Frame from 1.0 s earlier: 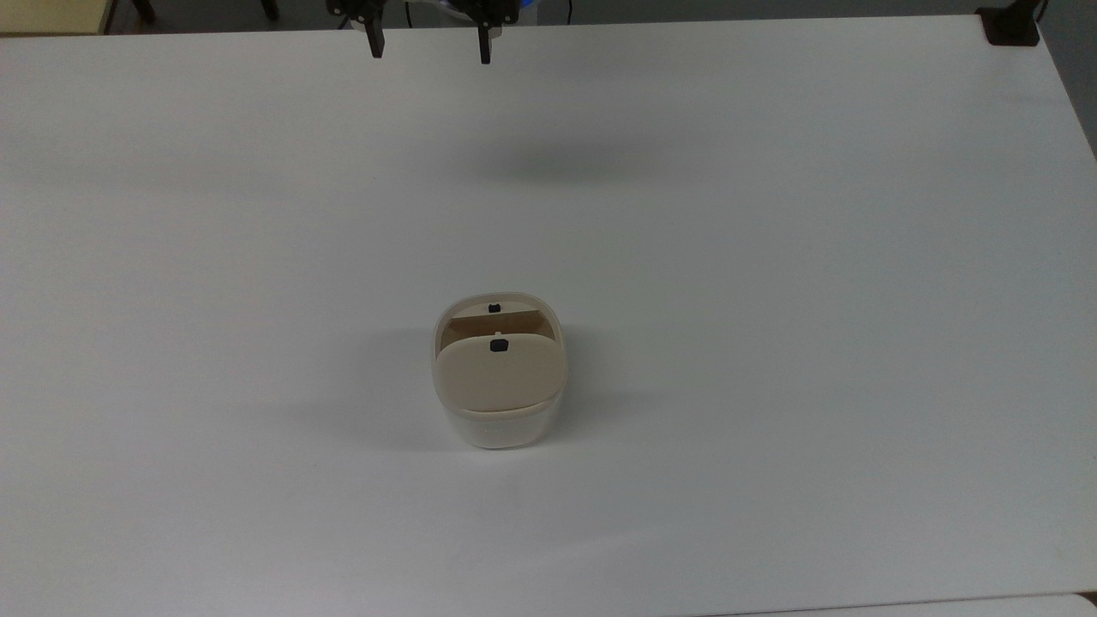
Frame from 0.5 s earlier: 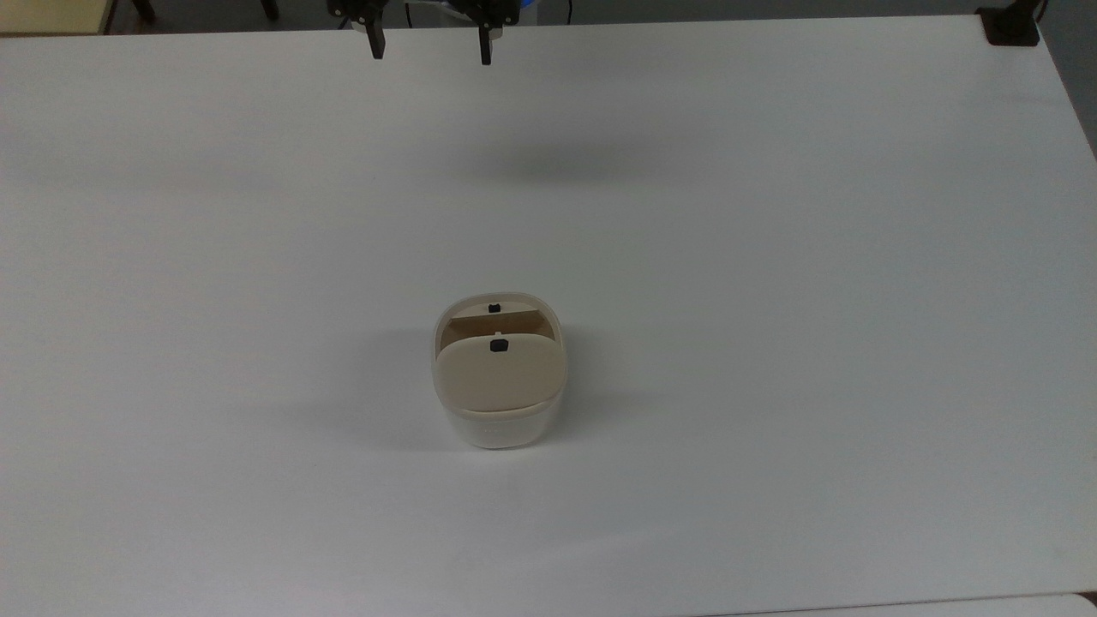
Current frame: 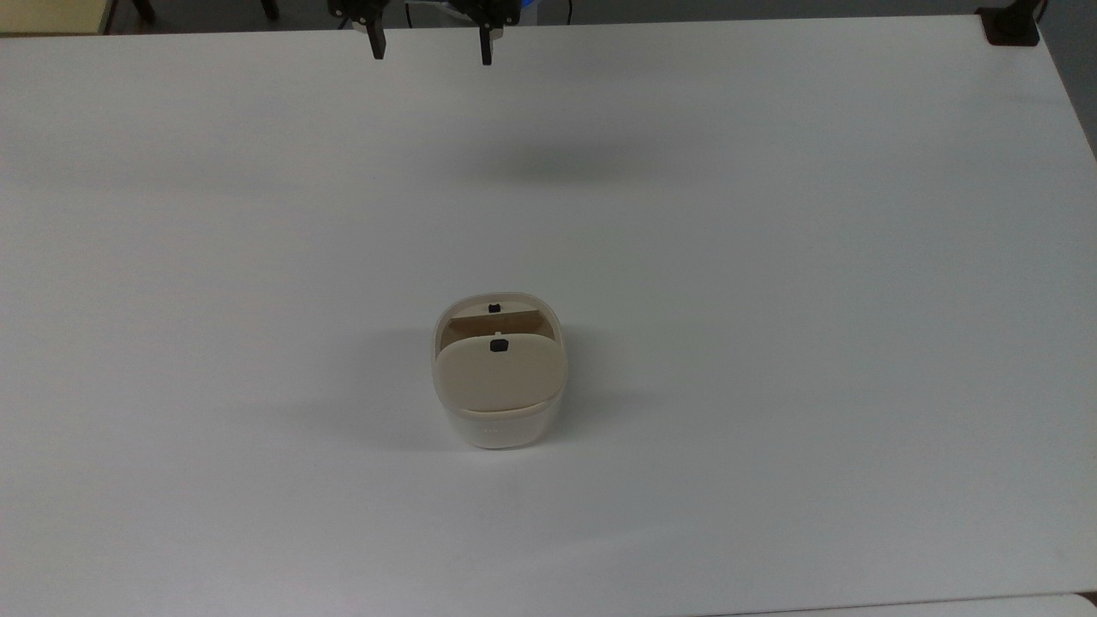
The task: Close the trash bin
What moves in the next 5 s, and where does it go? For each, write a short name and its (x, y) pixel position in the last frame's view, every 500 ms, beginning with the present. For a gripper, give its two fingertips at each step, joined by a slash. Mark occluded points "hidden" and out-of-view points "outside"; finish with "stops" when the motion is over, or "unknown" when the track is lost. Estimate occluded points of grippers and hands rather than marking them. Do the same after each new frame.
gripper: (386, 54)/(483, 59) (389, 58)/(485, 62) (411, 108)/(473, 111) (449, 189)/(450, 189) (495, 261)/(495, 261) (517, 343)/(518, 344) (509, 365)/(510, 365) (482, 367)/(482, 368) (480, 338)/(481, 338) (488, 327)/(488, 328) (500, 324)/(500, 324)

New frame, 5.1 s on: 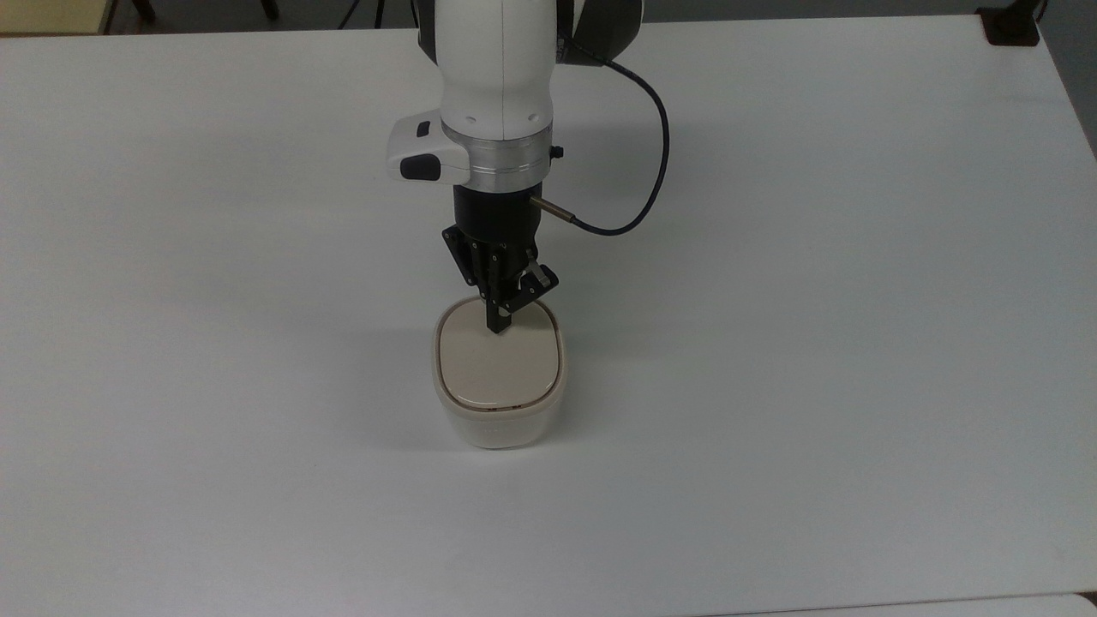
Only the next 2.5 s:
gripper: (501, 323)/(501, 324) (502, 325)/(502, 325) (466, 278)/(484, 293) (417, 147)/(483, 195) (400, 31)/(484, 64) (372, 35)/(467, 46)

